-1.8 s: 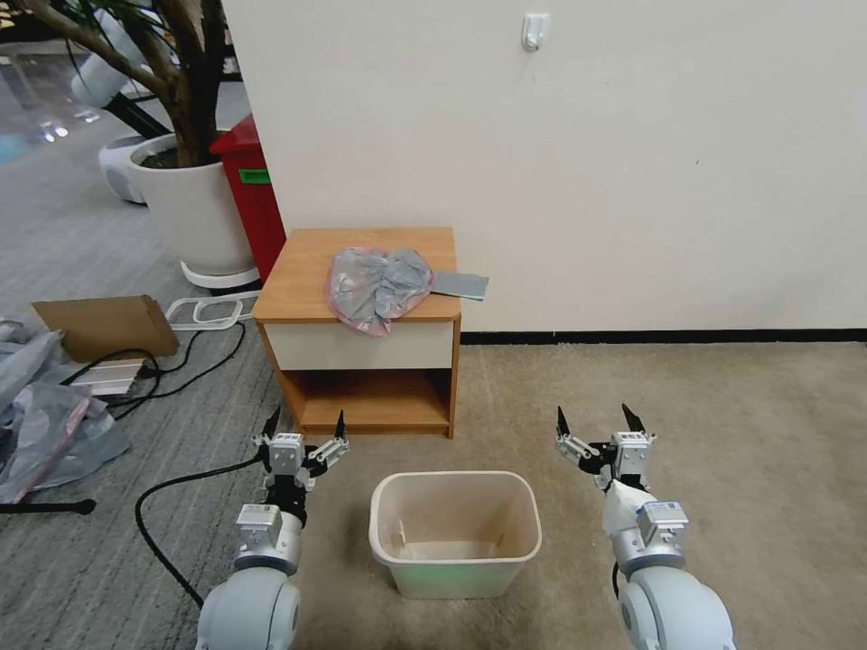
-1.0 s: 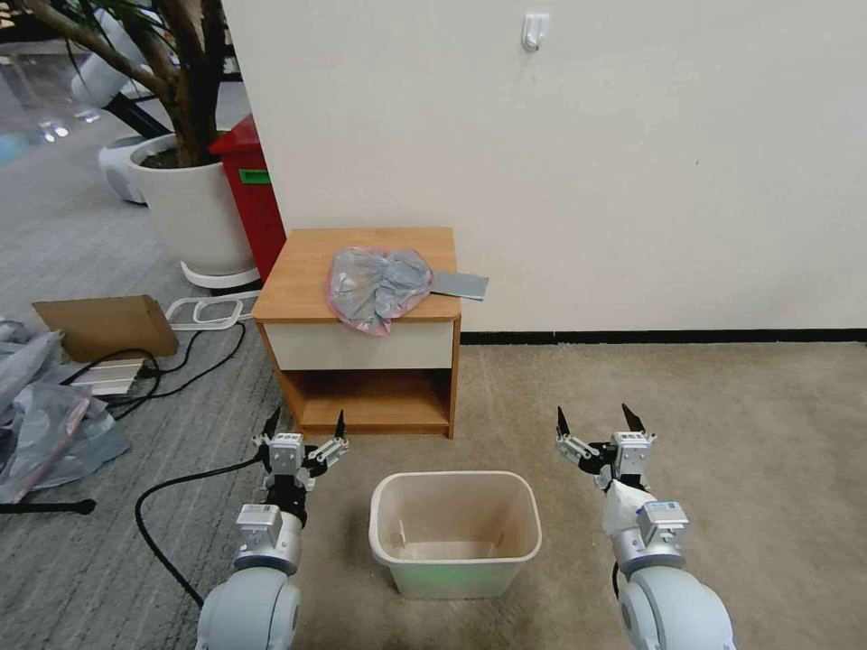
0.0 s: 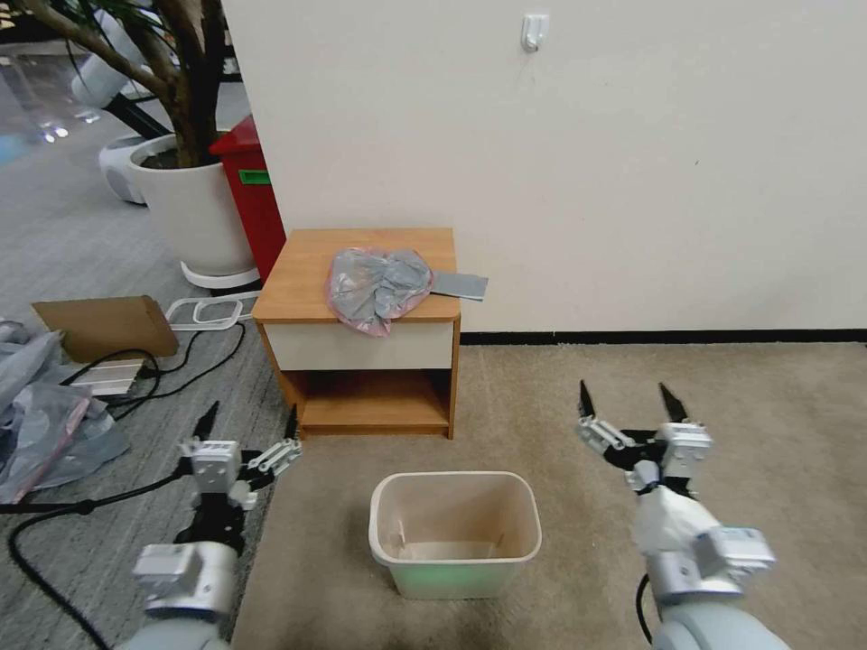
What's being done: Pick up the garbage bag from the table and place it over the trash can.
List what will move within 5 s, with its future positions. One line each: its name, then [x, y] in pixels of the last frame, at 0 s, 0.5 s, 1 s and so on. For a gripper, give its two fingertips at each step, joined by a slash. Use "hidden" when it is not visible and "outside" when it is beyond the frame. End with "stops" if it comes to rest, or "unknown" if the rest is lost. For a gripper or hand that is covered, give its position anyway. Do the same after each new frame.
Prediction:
gray garbage bag: [390, 288] [390, 288] [390, 288] [390, 288] [390, 288] [390, 288] [390, 287] [390, 315] [392, 456] [395, 517] [398, 524]
robot's left gripper: [222, 403]/[297, 405] [184, 410]/[271, 413] [163, 426]/[251, 425] [161, 434]/[250, 432] [164, 435]/[253, 434] [161, 434]/[251, 433] [158, 432]/[249, 430] [157, 429]/[248, 429] [159, 423]/[249, 422] [160, 419]/[250, 418] [163, 410]/[253, 409]
robot's right gripper: [658, 387]/[582, 384] [674, 394]/[595, 386] [612, 372]/[554, 359] [510, 319]/[498, 282] [484, 319]/[475, 283] [471, 296]/[464, 269] [463, 284]/[461, 276] [466, 290]/[466, 289] [452, 404]/[452, 404] [473, 469]/[473, 468] [494, 506]/[493, 505]

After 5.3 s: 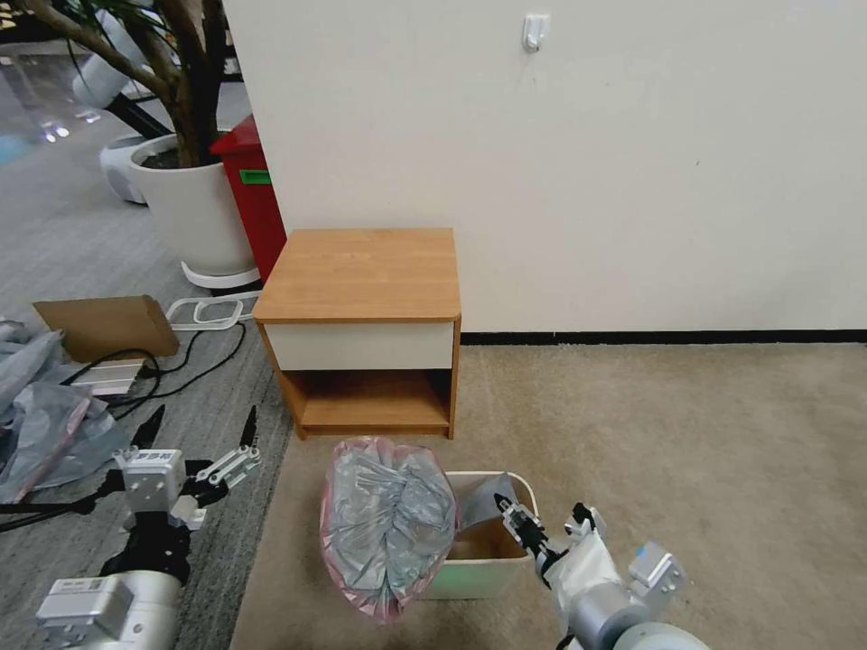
robot's left gripper: [166, 408]/[255, 407] [186, 408]/[272, 408] [342, 410]/[411, 428] [371, 470]/[423, 481] [349, 484]/[394, 492] [346, 498]/[386, 506] [365, 496]/[395, 501] [363, 491]/[393, 495] [356, 491]/[386, 493] [370, 496]/[398, 500] [376, 505]/[404, 508]
robot's right gripper: [509, 515]/[497, 499] [551, 513]/[515, 471] [569, 512]/[528, 467] [579, 503]/[538, 459] [584, 503]/[543, 459] [594, 507]/[554, 461] [599, 509]/[558, 464] [604, 509]/[563, 465] [605, 510]/[563, 466] [613, 511]/[571, 466] [615, 511]/[574, 466]

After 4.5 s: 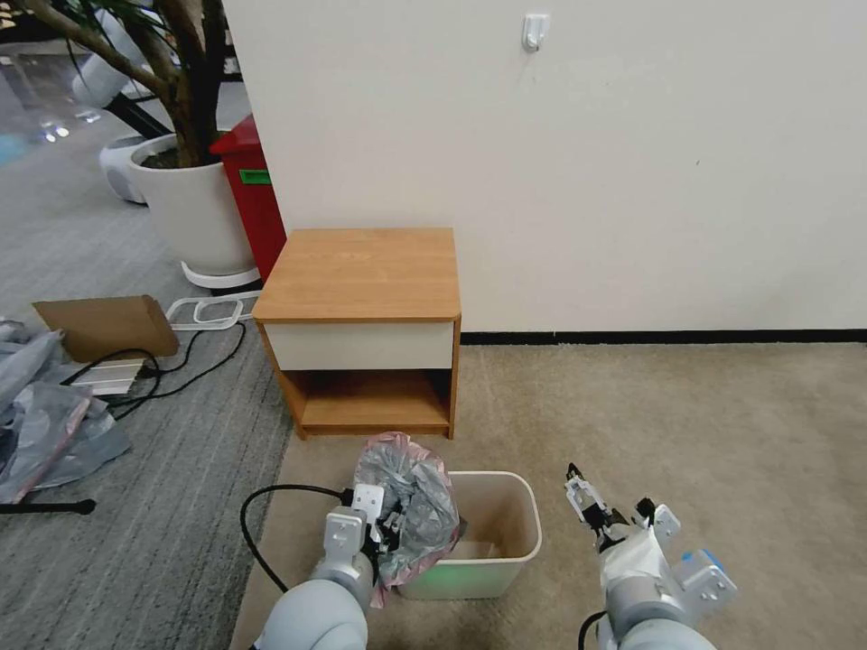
gray garbage bag: [408, 516] [411, 516] [418, 515] [430, 514] [442, 513] [446, 515] [447, 516] [451, 512] [469, 494] [478, 493] [483, 493]
beige trash can: [455, 534] [457, 534] [464, 533] [478, 532] [493, 531] [501, 531] [505, 532] [499, 524] [496, 524] [493, 524] [486, 513]
robot's left gripper: [370, 496]/[398, 500] [376, 505]/[404, 508] [381, 506]/[397, 508] [404, 493]/[406, 493] [420, 489]/[423, 490] [425, 491]/[427, 491] [429, 498]/[431, 497] [424, 497]/[426, 496] [421, 498]/[423, 498] [419, 497]/[421, 497] [413, 492]/[415, 491]
robot's right gripper: [613, 511]/[571, 466] [615, 511]/[574, 466] [615, 506]/[574, 463] [525, 529]/[475, 526] [496, 503]/[449, 502] [490, 502]/[455, 499] [478, 497]/[469, 497] [498, 479]/[497, 479] [534, 443]/[534, 443] [559, 435]/[559, 435] [578, 448]/[578, 447]

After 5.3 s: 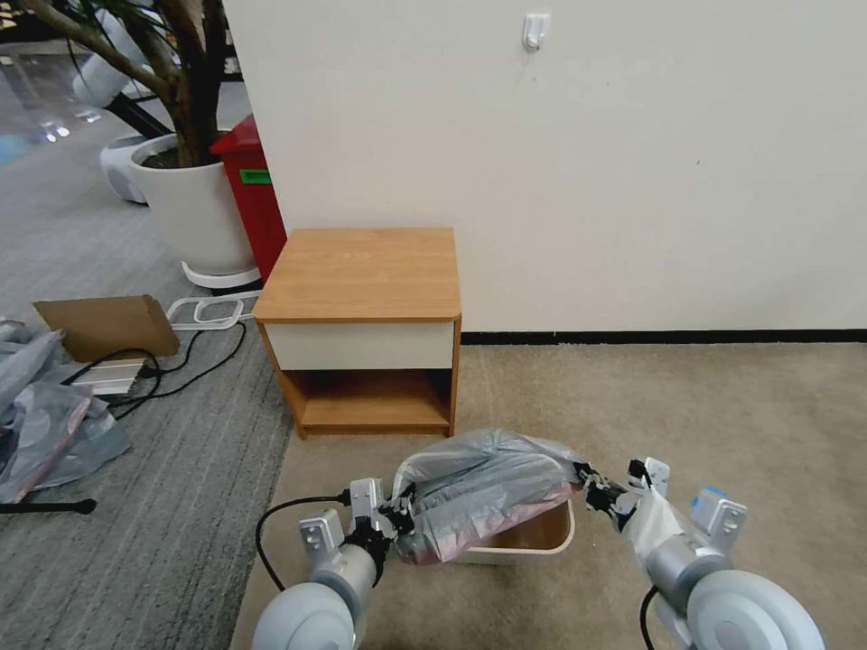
gray garbage bag: [485, 493] [488, 494] [481, 485] [480, 473] [482, 461] [483, 454] [481, 449] [478, 447] [473, 446] [462, 442] [455, 435]
beige trash can: [484, 508] [482, 506] [475, 497] [474, 481] [476, 467] [479, 461] [482, 461] [481, 463] [473, 462] [463, 456] [455, 450]
robot's left gripper: [411, 484]/[414, 484] [410, 478]/[412, 477] [405, 478]/[407, 477] [404, 465]/[407, 465] [404, 447]/[406, 447] [406, 445]/[408, 444] [411, 451]/[413, 450] [411, 454]/[413, 453] [400, 454]/[402, 453] [387, 452]/[388, 451] [386, 449]/[388, 447]
robot's right gripper: [577, 464]/[577, 464] [582, 483]/[582, 483] [591, 461]/[577, 453] [547, 498]/[520, 458] [544, 496]/[509, 444] [533, 485]/[499, 436] [523, 462]/[505, 439] [514, 452]/[514, 452] [527, 466]/[527, 466] [524, 468]/[524, 468] [525, 460]/[521, 457]

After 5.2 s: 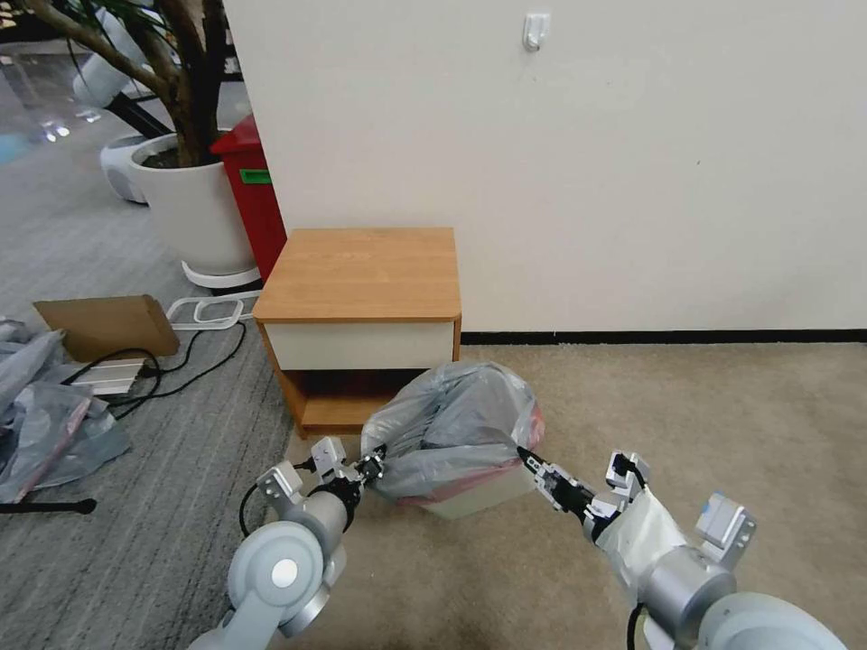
gray garbage bag: [452, 432] [450, 431] [460, 429] [465, 427] [467, 425] [469, 427] [470, 430] [469, 432] [466, 433] [455, 437] [452, 451]
beige trash can: [452, 448] [452, 446] [463, 443] [468, 441] [470, 439] [471, 439] [472, 439] [472, 437] [469, 435] [458, 441] [453, 457]
robot's left gripper: [384, 448]/[386, 446] [381, 446]/[383, 444] [385, 440]/[387, 439] [395, 441]/[397, 439] [397, 438]/[398, 437] [399, 441]/[400, 439] [404, 440]/[405, 439] [403, 432]/[405, 430] [402, 429]/[403, 427] [389, 427]/[390, 426] [390, 436]/[392, 435]
robot's right gripper: [534, 461]/[521, 453] [598, 375]/[558, 358] [550, 394]/[534, 354] [545, 391]/[532, 361] [534, 382]/[529, 370] [541, 375]/[541, 375] [551, 394]/[551, 393] [554, 416]/[554, 416] [546, 417]/[546, 416] [566, 417]/[551, 404] [529, 361]/[487, 373]

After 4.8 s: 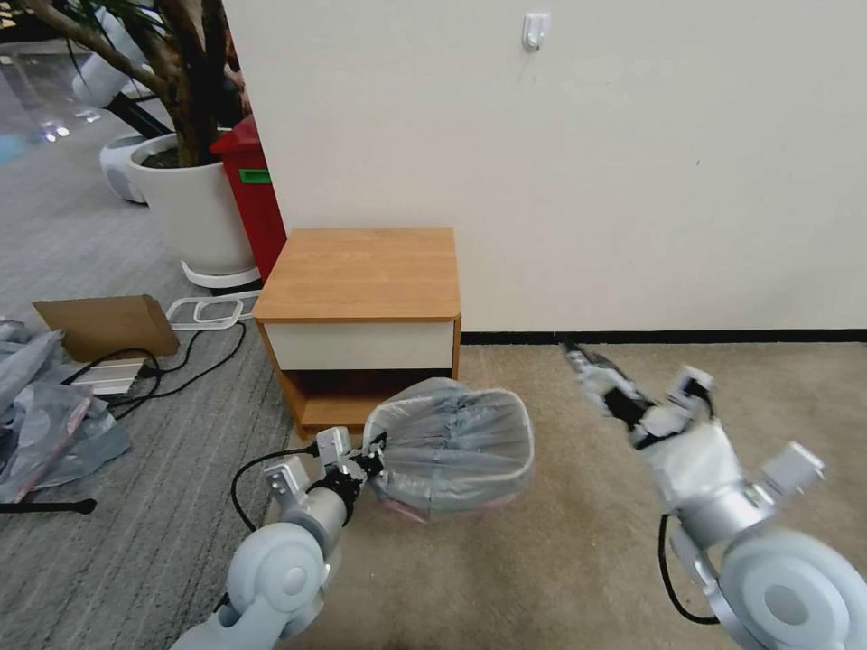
gray garbage bag: [450, 448] [455, 455] [462, 460] [472, 458] [482, 460] [493, 461] [502, 465] [506, 467] [494, 467] [479, 462] [465, 459]
beige trash can: [451, 454] [456, 462] [463, 466] [472, 466] [482, 468] [492, 471] [500, 473] [503, 475] [492, 472] [478, 466] [465, 463]
robot's left gripper: [382, 433]/[384, 432] [396, 431]/[398, 431] [394, 423]/[396, 423] [406, 423]/[409, 423] [413, 421]/[415, 422] [422, 422]/[425, 423] [428, 422]/[430, 423] [429, 423]/[431, 424] [416, 427]/[418, 427] [403, 428]/[406, 428] [394, 435]/[396, 435]
robot's right gripper: [606, 375]/[580, 355] [428, 402]/[404, 433] [427, 428]/[427, 429] [442, 434]/[441, 434] [442, 448]/[442, 449] [453, 442]/[453, 443] [463, 447]/[463, 447] [468, 447]/[468, 447] [457, 449]/[457, 449] [447, 453]/[447, 454] [437, 447]/[437, 448]

